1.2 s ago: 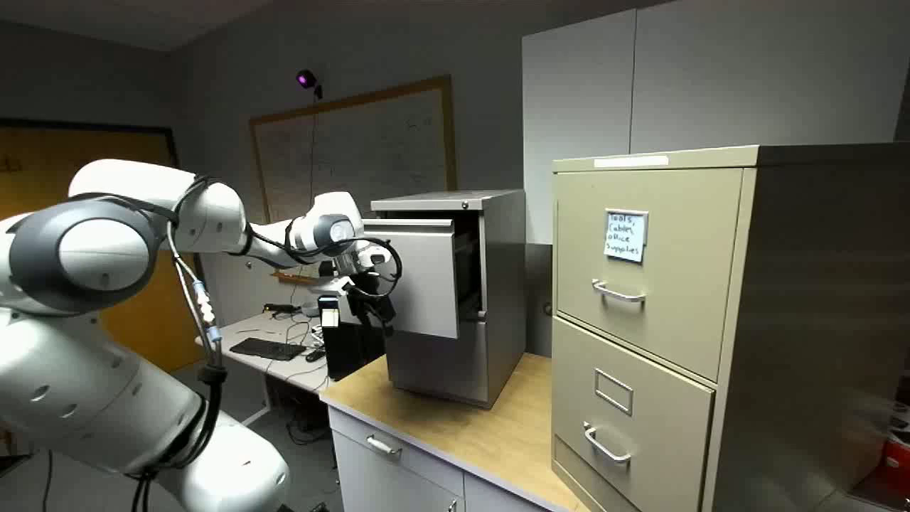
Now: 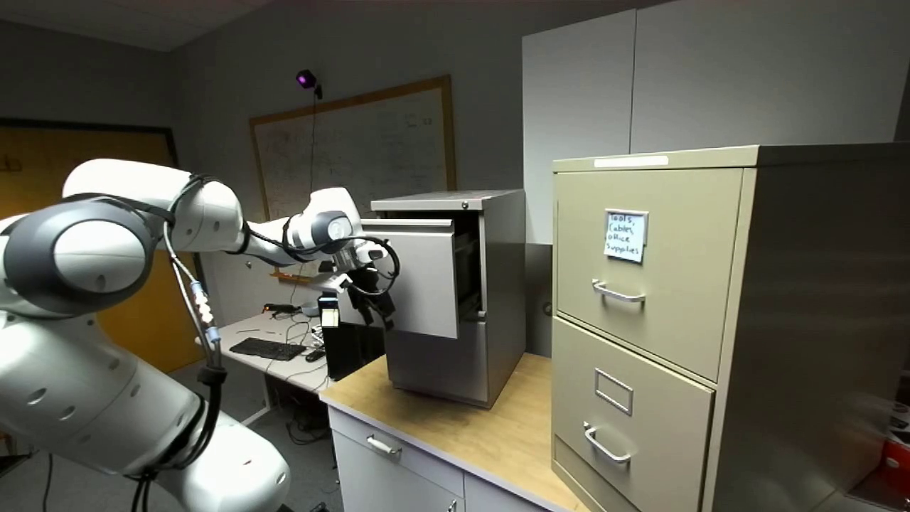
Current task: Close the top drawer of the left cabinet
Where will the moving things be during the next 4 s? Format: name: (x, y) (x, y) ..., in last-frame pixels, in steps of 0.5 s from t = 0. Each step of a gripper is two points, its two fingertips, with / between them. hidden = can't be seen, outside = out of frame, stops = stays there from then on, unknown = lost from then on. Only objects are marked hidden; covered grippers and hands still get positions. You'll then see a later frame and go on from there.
gray metal cabinet drawer: (402, 276) (402, 276) (402, 276) (402, 276) (404, 275) (407, 273) (414, 270) (422, 266) (427, 263)
gripper: (391, 327)/(372, 322) (388, 294)/(372, 288) (380, 253)/(373, 250) (371, 218)/(371, 218) (369, 219)/(368, 219) (373, 223)/(373, 223) (384, 222)/(384, 222) (397, 219)/(397, 219) (404, 217)/(404, 217)

